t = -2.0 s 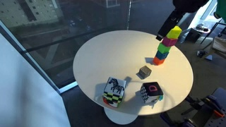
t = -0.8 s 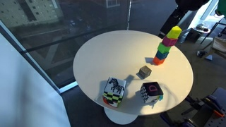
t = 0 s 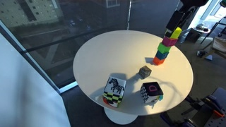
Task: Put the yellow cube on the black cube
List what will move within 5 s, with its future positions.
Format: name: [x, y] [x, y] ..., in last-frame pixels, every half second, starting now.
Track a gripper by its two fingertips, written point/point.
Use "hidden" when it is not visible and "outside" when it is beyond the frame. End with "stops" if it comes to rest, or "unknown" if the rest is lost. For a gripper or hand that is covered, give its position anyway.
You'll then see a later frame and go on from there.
gripper: [180, 28]/[168, 36] [183, 27]/[171, 33] [183, 26]/[169, 31] [183, 25]/[168, 28] [180, 25]/[165, 27] [180, 25]/[166, 27] [183, 24]/[168, 26] [183, 24]/[168, 26] [183, 25]/[168, 27] [183, 26]/[168, 28] [183, 28]/[168, 30]

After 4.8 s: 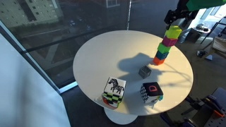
yellow cube: [173, 32] [173, 32] [174, 32] [175, 27] [172, 22] [171, 28] [172, 36] [168, 39] [164, 43] [164, 43] [163, 45]
gripper: [183, 27]/[168, 29] [183, 29]/[169, 31] [179, 31]/[171, 32] [181, 26]/[172, 27] [178, 21]/[170, 22] [177, 27]/[169, 29] [177, 34]/[170, 36] [173, 38]/[166, 41] [170, 40]/[162, 43] [169, 40]/[161, 43] [168, 43]/[161, 46]

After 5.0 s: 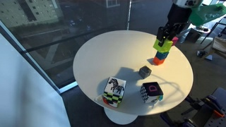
yellow cube: [163, 45] [158, 52] [155, 56] [153, 60] [151, 63] [151, 65] [150, 66] stops
gripper: [168, 43]/[161, 46] [163, 50]/[156, 53] [159, 54]/[152, 58] [157, 57]/[150, 61] [156, 59]/[149, 64] [155, 62]/[149, 66] [154, 62]/[148, 67] [153, 63]/[147, 67] [153, 63]/[147, 67] [153, 64]/[147, 68] [155, 61]/[145, 68]

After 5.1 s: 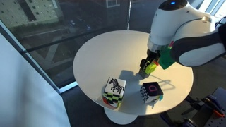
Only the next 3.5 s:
gripper: [156, 61]/[145, 68] [156, 60]/[145, 67] [161, 60]/[149, 67] [168, 57]/[156, 64] [176, 50]/[163, 56] [180, 43]/[168, 49] [186, 34]/[174, 39] [192, 26]/[179, 31]

